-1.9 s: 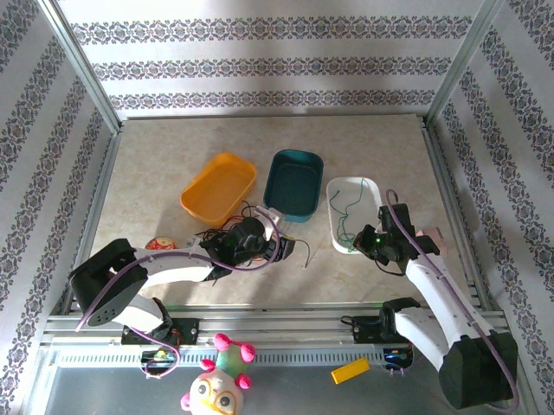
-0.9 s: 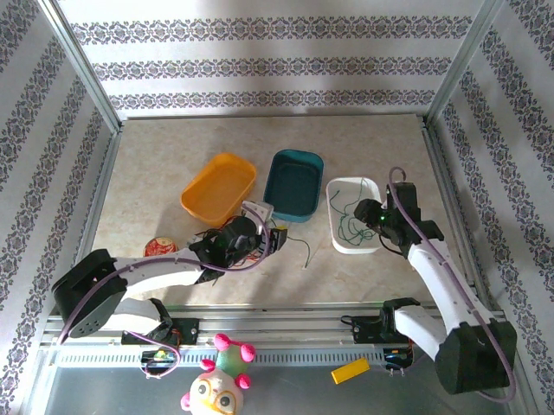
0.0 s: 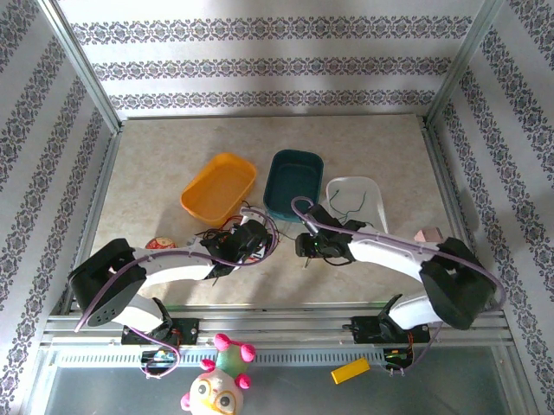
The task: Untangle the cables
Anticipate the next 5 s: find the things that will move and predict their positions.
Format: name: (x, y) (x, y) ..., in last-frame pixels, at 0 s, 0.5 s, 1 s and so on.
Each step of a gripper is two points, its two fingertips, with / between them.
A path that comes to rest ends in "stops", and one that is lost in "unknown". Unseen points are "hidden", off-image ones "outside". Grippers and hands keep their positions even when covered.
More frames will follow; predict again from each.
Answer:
black cable: (262, 239) (272, 226) (294, 213) (330, 197) (340, 174) (328, 148) (317, 122) (303, 127) (288, 139) (306, 127) (327, 138)
black cable: (237, 239) (245, 237) (251, 236) (266, 239) (272, 240) (269, 237) (266, 235) (265, 236) stops
red cable: (247, 239) (253, 235) (261, 232) (269, 232) (268, 234) (264, 235) (260, 237) stops
red cable: (245, 243) (251, 240) (253, 238) (254, 238) (255, 239) (255, 240) (256, 241) stops
red cable: (241, 239) (246, 236) (248, 235) (248, 235) (249, 236) (249, 237) (250, 238) stops
robot's left gripper: (248, 229)/(269, 236) (245, 232)/(263, 237) (256, 236)/(258, 237) (254, 238)/(255, 238) (253, 239)/(254, 239) (252, 238)/(253, 238) (252, 238)/(252, 238) (253, 238)/(253, 239) (258, 240)/(259, 240) stops
robot's right gripper: (301, 248)/(314, 248) (309, 232)/(309, 232) (342, 195)/(342, 195) (407, 165)/(407, 165) (431, 116)/(431, 116) (387, 51)/(388, 51) (367, 30)/(368, 30) (338, 60)/(338, 60) (305, 121)/(305, 121) (347, 80)/(347, 80) (335, 100)/(335, 100)

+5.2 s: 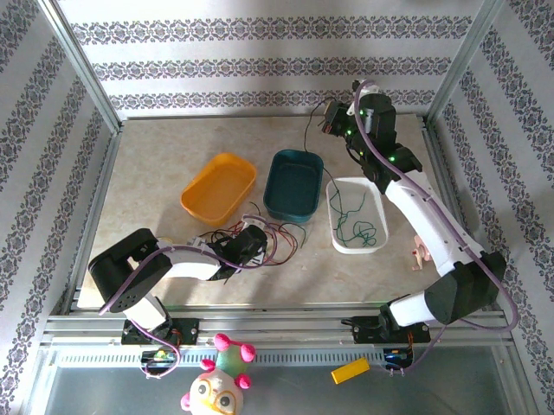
black cable: (322, 160) (305, 105) (300, 144) (296, 182) (293, 192) stops
black cable: (267, 239) (267, 239) (267, 239) (267, 239) (266, 240) (266, 243) (266, 245) (266, 245) (268, 241) (318, 207) (364, 187)
black cable: (229, 243) (229, 243) (229, 243) (229, 243) (228, 244) (228, 246) (228, 247) (228, 247) (228, 247) (237, 260) (239, 263)
red cable: (261, 240) (261, 240) (261, 240) (261, 240) (261, 241) (259, 243) (258, 244) (258, 244) (261, 238) (269, 223) (262, 233)
robot's right gripper: (331, 106)/(331, 106) (338, 72)/(339, 72) (320, 114)/(320, 114) (319, 136)/(319, 136) (307, 182)/(307, 182) (300, 196)/(305, 197) (305, 174)/(319, 177) (281, 240)/(293, 239) (293, 238)/(293, 238) (339, 188)/(339, 188) (401, 171)/(402, 171)

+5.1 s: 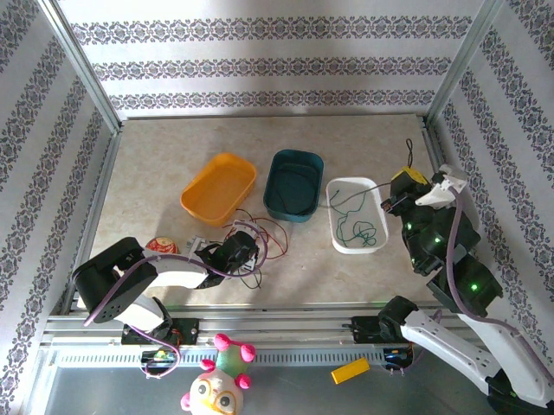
black cable: (372, 184) (334, 167) (300, 182) (293, 186) stops
black cable: (239, 263) (239, 263) (239, 263) (238, 264) (237, 265) (237, 267) (255, 248) (301, 198) (328, 164) (323, 136) (298, 183)
robot's left gripper: (251, 245)/(252, 246) (251, 245)/(252, 246) (250, 245)/(251, 246) (250, 245)/(251, 245) (248, 241)/(257, 244) (223, 222)/(244, 224) (219, 230)/(241, 233) (224, 241)/(244, 246) stops
robot's right gripper: (402, 168)/(402, 168) (358, 138)/(358, 138) (301, 176)/(301, 176) (309, 168)/(327, 169) (275, 240)/(289, 235) (251, 280)/(262, 274) (256, 265)/(256, 265) (315, 194)/(315, 194) (356, 147)/(356, 147) (334, 123)/(334, 123) (310, 173)/(310, 173)

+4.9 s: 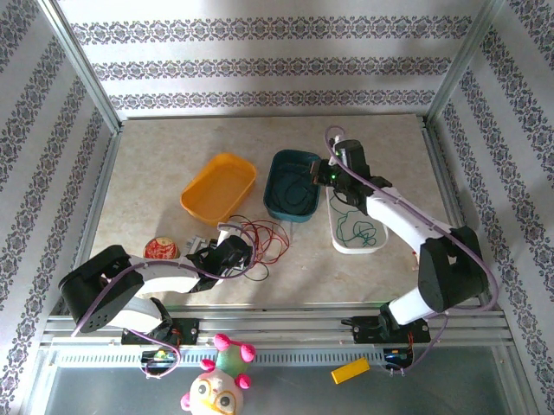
black cable: (242, 252) (242, 252) (242, 252) (244, 252) (247, 254) (249, 255) (299, 213) (349, 156) (322, 159) (300, 188) (299, 191)
red cable: (265, 239) (265, 239) (260, 239) (258, 239) (258, 239) (258, 239) (275, 239) stops
robot's left gripper: (225, 243)/(245, 247) (225, 241)/(246, 245) (225, 231)/(246, 234) (199, 233)/(222, 232) (200, 233)/(223, 232) (221, 232)/(244, 235) (227, 239)/(248, 244) (229, 243)/(249, 248) (229, 240)/(250, 245) (229, 240)/(251, 244) (230, 233)/(252, 238)
robot's right gripper: (314, 168)/(315, 168) (304, 179)/(319, 182) (272, 235)/(287, 229) (255, 277)/(268, 268) (265, 276)/(273, 270) (281, 253)/(282, 253) (321, 206)/(321, 206) (375, 154)/(375, 154) (335, 154)/(335, 154) (312, 183)/(313, 183) (316, 171)/(331, 174)

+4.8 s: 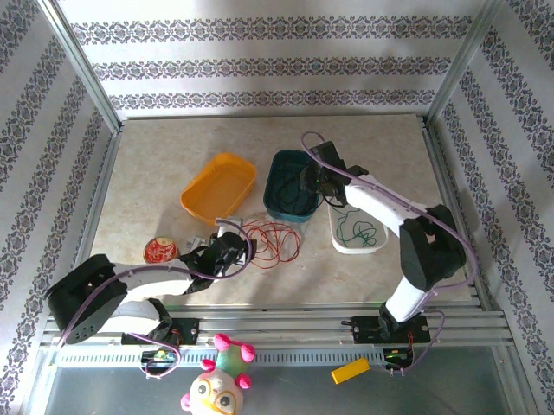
red cable: (276, 240) (276, 240) (276, 240) (278, 236) (279, 218) (273, 193) (257, 181) (227, 191) (215, 197) stops
robot's left gripper: (229, 236)/(250, 240) (248, 237)/(268, 247) (275, 237)/(290, 248) (281, 236)/(281, 237) (269, 205)/(270, 205) (266, 181)/(267, 182) (226, 145)/(227, 145) (208, 169)/(208, 169) (205, 183)/(229, 182) (236, 244)/(258, 253) (231, 261)/(247, 265)
robot's right gripper: (307, 179)/(321, 182) (314, 195)/(329, 197) (324, 211)/(338, 214) (329, 214)/(343, 218) (331, 216)/(345, 220) (331, 216)/(344, 220) (328, 217)/(342, 221) (327, 218)/(341, 221) (328, 219)/(341, 222) (326, 223)/(339, 226) (326, 223)/(339, 226)

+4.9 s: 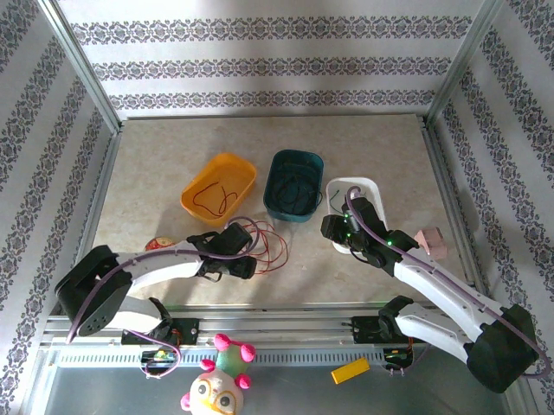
red cable: (261, 249) (264, 226) (261, 197) (235, 155) (220, 163) (223, 184) stops
red cable: (258, 240) (262, 237) (265, 234) (263, 235) (263, 235) (263, 235) (263, 235) hidden hidden hidden (221, 195)
robot's left gripper: (229, 261)/(249, 268) (242, 248)/(242, 248) (242, 184)/(242, 184) (203, 143)/(203, 143) (201, 157)/(201, 157) (201, 184)/(223, 184) (246, 231)/(267, 242) (259, 248)/(272, 262) (271, 256)/(271, 256) (252, 195)/(252, 195) (216, 180)/(236, 181)

